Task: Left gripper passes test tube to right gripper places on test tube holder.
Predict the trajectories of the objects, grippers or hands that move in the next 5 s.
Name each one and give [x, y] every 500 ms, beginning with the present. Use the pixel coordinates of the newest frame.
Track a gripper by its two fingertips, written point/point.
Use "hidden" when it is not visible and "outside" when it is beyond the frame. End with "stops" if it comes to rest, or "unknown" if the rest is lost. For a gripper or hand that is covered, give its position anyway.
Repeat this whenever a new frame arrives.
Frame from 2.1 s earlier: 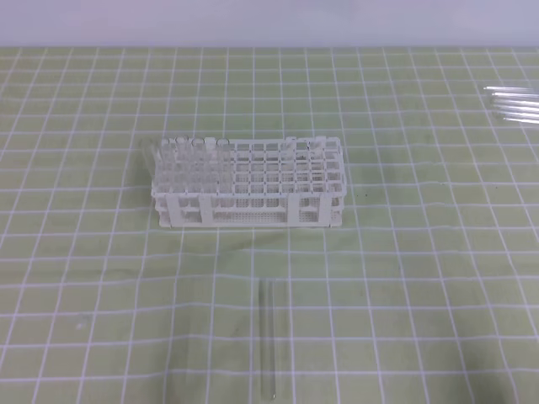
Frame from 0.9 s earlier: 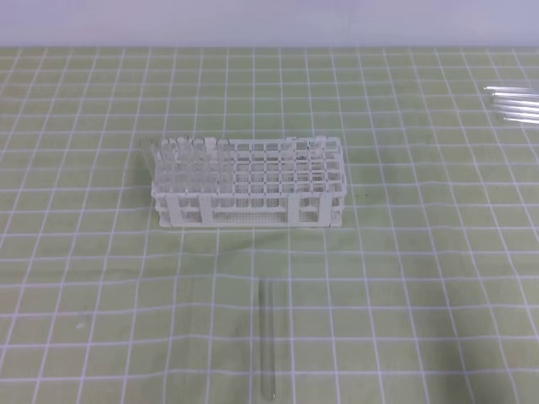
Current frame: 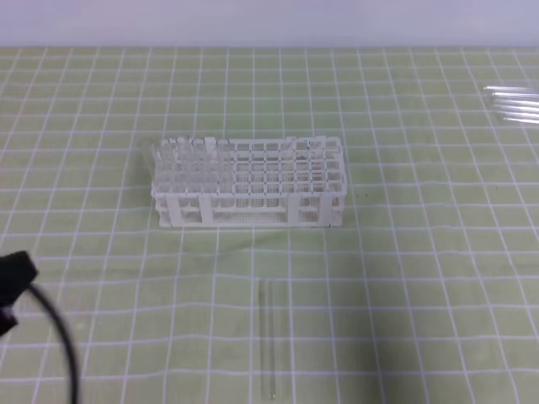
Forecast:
left gripper: [27, 254]/[35, 273] [118, 275]/[121, 294] [253, 280]/[253, 301] [310, 288]/[300, 315] [324, 299]/[298, 339] [306, 378]/[251, 361] [294, 378]/[251, 367] [293, 384]/[251, 372] [291, 376]/[253, 365] [289, 380]/[253, 369] [292, 375]/[258, 364]
right gripper: outside [536, 315]/[537, 296] outside outside [536, 301]/[537, 282] [535, 300]/[537, 281] [534, 300]/[537, 281] stops

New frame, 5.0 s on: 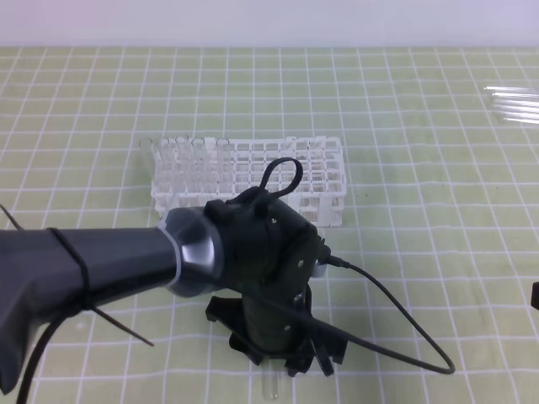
clear glass test tube: [270, 340] [269, 341] [270, 341] [259, 311] [239, 261] [216, 231] [184, 277] [149, 270] [162, 269] [190, 266] [197, 257]
left gripper: [292, 375]/[258, 364] [287, 375]/[257, 365] [277, 374]/[256, 366] [258, 346]/[249, 342] [232, 300]/[236, 303] [208, 271]/[223, 279] [186, 303]/[205, 322] [161, 292]/[183, 310] [169, 291]/[190, 308] [192, 286]/[210, 304] [198, 277]/[217, 294]
right gripper: [531, 304]/[535, 284] [531, 304]/[533, 284] [530, 304]/[533, 284] [529, 297]/[532, 278] [527, 286]/[529, 266] [503, 266]/[505, 246] [391, 214]/[393, 195] [321, 178]/[329, 157] [251, 221]/[273, 193] [202, 232]/[248, 194] [175, 224]/[226, 187]

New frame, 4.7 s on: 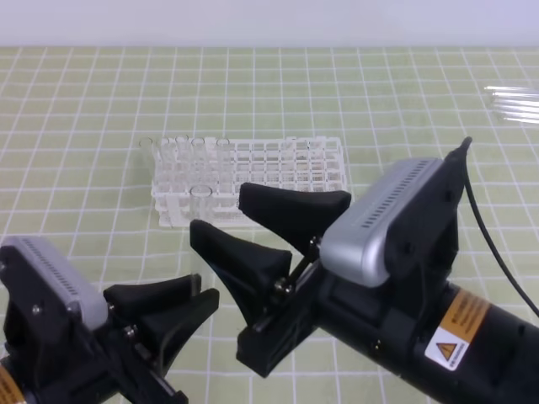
clear glass test tube: [197, 261] [198, 255] [198, 250] [198, 250] [198, 248] [192, 254] [212, 245] [246, 226] [261, 217] [307, 182] [319, 175]
left gripper: [198, 279]/[216, 297] [198, 275]/[217, 292] [199, 271]/[217, 289] [200, 270]/[218, 288] [202, 267]/[219, 287] [193, 260]/[224, 298] [131, 283]/[161, 318] [64, 328]/[80, 347] [99, 370]/[112, 388] stops
right gripper: [193, 230]/[243, 193] [163, 219]/[215, 183] [141, 209]/[191, 175] [152, 197]/[185, 173] [161, 187]/[184, 171] [155, 197]/[178, 179] [176, 190]/[198, 173] [211, 171]/[233, 155] [226, 160]/[247, 145] [276, 120]/[297, 107] [289, 114]/[310, 101]

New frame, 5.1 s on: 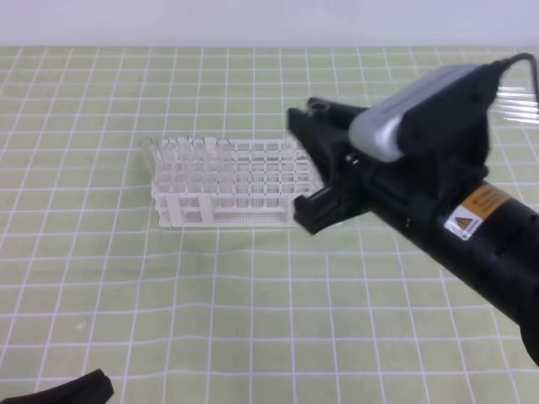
clear glass test tube: [319, 175] [298, 120] [254, 110] [254, 120] [243, 132] [241, 137] [240, 140] [240, 139] [239, 138] [238, 142] [238, 143]
right gripper: [289, 115]/[310, 102] [276, 64]/[297, 55] [233, 56]/[251, 46] [234, 72]/[250, 64] [221, 85]/[236, 76] [219, 90]/[234, 82] [218, 94]/[232, 85] [217, 93]/[231, 83] [215, 93]/[230, 83] [214, 97]/[229, 87] [214, 98]/[229, 88]

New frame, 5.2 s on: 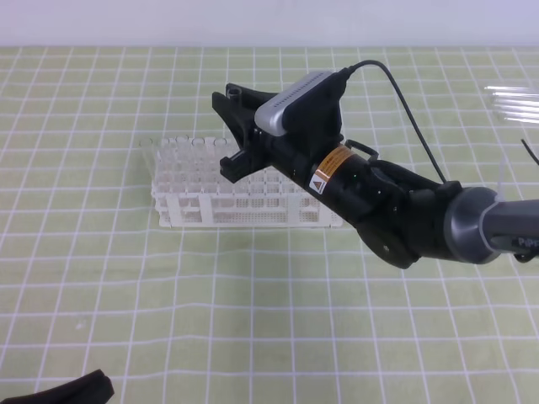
clear glass test tube: [238, 142] [240, 143] [241, 143] [242, 144] [242, 149] [241, 153] [244, 171] stops
right gripper: [214, 97]/[228, 88] [216, 97]/[231, 88] [219, 97]/[234, 88] [220, 99]/[235, 90] [219, 104]/[233, 95] [217, 109]/[231, 101] [205, 121]/[234, 101] [245, 81]/[262, 66] [359, 123]/[373, 102] [411, 251]/[422, 233] outside

